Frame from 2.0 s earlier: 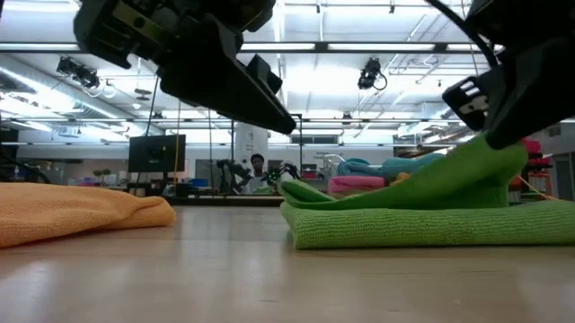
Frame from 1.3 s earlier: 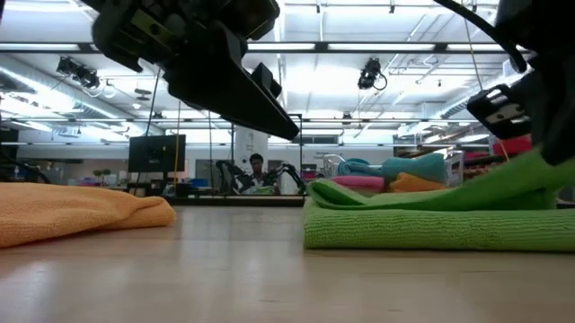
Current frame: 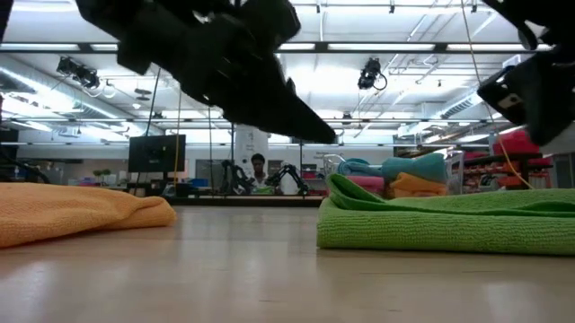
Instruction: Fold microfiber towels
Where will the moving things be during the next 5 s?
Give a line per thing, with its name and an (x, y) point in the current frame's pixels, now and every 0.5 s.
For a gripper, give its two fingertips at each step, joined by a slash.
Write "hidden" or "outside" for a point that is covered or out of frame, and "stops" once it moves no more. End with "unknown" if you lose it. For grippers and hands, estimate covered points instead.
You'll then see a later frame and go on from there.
green microfiber towel: (467, 222) (467, 222) (465, 223) (461, 224) (458, 224) (458, 224) (458, 224) (463, 225) (461, 226) (444, 196) (440, 209)
robot's left gripper: (332, 139)/(330, 136) (341, 177)/(336, 179) (330, 219)/(324, 225) (325, 203)/(308, 208) (318, 181)/(292, 210) (330, 183)/(299, 223) (334, 187)/(303, 224) (367, 195)/(345, 228) (345, 233)/(343, 236) (352, 157)/(350, 158) (354, 180)/(351, 181)
robot's right gripper: outside/(541, 142) (511, 171)/(476, 171) (466, 135)/(445, 146) (459, 173)/(442, 182) (481, 151)/(457, 166) (463, 138)/(450, 157) (455, 76)/(440, 107) (471, 56)/(452, 96) (505, 24)/(477, 73) (573, 138)/(540, 165) (439, 156)/(437, 164)

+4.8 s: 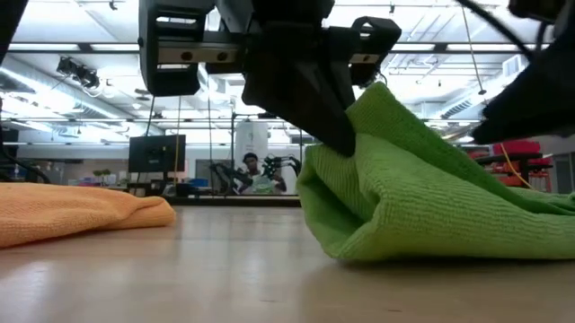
green microfiber towel: (438, 196) (442, 229) (437, 230) (441, 234) (446, 237) (444, 232) (426, 197) (435, 197) (457, 186) stops
robot's left gripper: (359, 148)/(357, 149) (348, 207)/(341, 209) (353, 178)/(332, 183) (354, 206)/(295, 232) (356, 263)/(327, 282) (341, 251)/(338, 252) (307, 174)/(300, 174) (358, 156)/(354, 156) (409, 134)/(405, 134) (398, 141)/(393, 141) (400, 140)/(395, 141)
robot's right gripper: (485, 119)/(474, 139) (418, 183)/(421, 175) (425, 250)/(429, 235) (432, 245)/(436, 233) (437, 245)/(441, 233) (451, 222)/(451, 212) (475, 155)/(472, 156) (453, 254)/(450, 243) (472, 214)/(464, 209) (504, 154)/(498, 152) outside

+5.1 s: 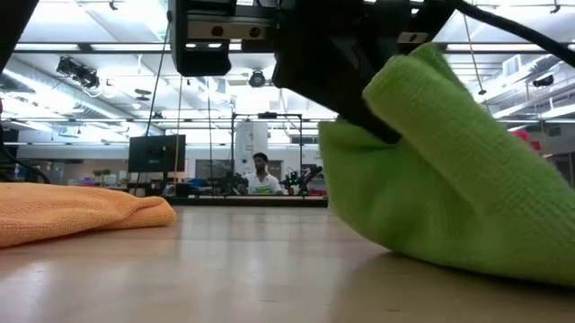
green microfiber towel: (456, 187) (487, 208) (508, 191) (510, 187) (512, 184) (504, 180) (475, 209) (440, 256) (440, 256) (440, 257) (444, 253)
robot's left gripper: (409, 135)/(400, 137) (471, 190)/(463, 194) (509, 160)/(502, 165) (509, 117)/(501, 124) (535, 106)/(529, 117) (530, 108)/(529, 116) (428, 56)/(416, 54) (340, 134)/(316, 129) (455, 112)/(443, 104) (473, 231)/(458, 236) (478, 265)/(470, 276)
robot's right gripper: outside/(573, 240) outside outside outside outside/(573, 249) outside outside/(573, 247) outside outside (536, 181)/(547, 214) outside

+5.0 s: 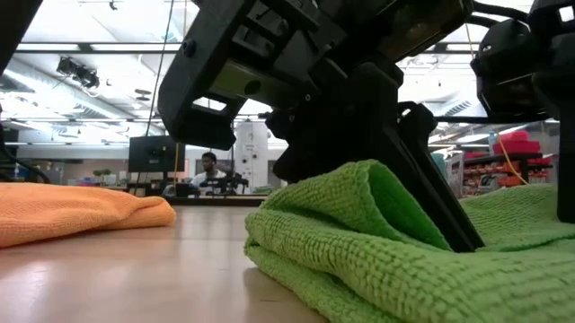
green microfiber towel: (444, 253) (462, 247) (504, 219) (515, 202) (509, 196) (509, 196) (505, 193) (487, 186) (482, 186) stops
robot's left gripper: (478, 265)/(470, 276) (515, 231)/(518, 241) (540, 158)/(545, 158) (526, 174)/(532, 177) (527, 243)/(526, 255) (534, 226)/(539, 227) (498, 253)/(503, 255) (492, 251)/(498, 252) (489, 248)/(495, 249) stops
robot's right gripper: outside outside outside (560, 169)/(560, 169) (541, 156)/(541, 156) (548, 154)/(548, 154) (533, 153)/(533, 153) (503, 146)/(503, 146) (472, 136)/(472, 137) (468, 156)/(466, 157) (481, 174)/(468, 175)

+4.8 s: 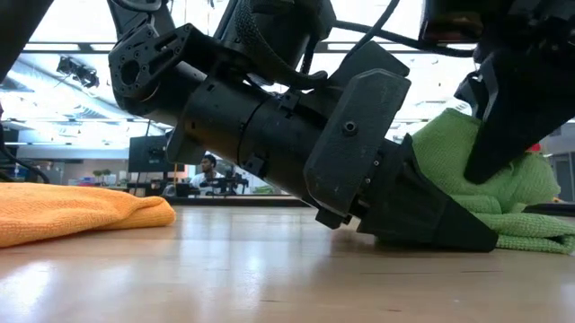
robot's right gripper: (474, 177)/(468, 176) (502, 167)/(475, 174) (499, 98)/(478, 123) (466, 152)/(462, 152) (437, 118)/(432, 139) (461, 195)/(455, 195) (453, 184)/(448, 184) (439, 158)/(438, 161) (443, 153)/(442, 159) (432, 154)/(441, 165) (472, 159)/(470, 171)

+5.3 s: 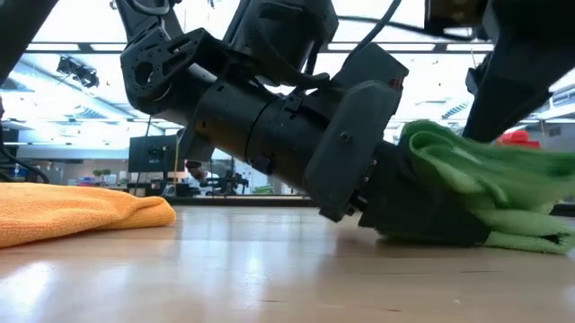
green microfiber towel: (485, 189) (478, 188) (477, 199) (480, 189) (481, 190) (481, 191) (480, 193) stops
robot's left gripper: (485, 238)/(489, 239) (471, 239)/(474, 239) (468, 242)/(471, 242) stops
robot's right gripper: (475, 136)/(466, 154) (428, 132)/(427, 140) (440, 207)/(438, 196) (449, 154)/(447, 157) (479, 156)/(474, 158) (461, 152)/(462, 154) (438, 153)/(437, 164) (438, 172)/(436, 182) (435, 204)/(435, 206) (440, 155)/(439, 166) (444, 187)/(440, 192)

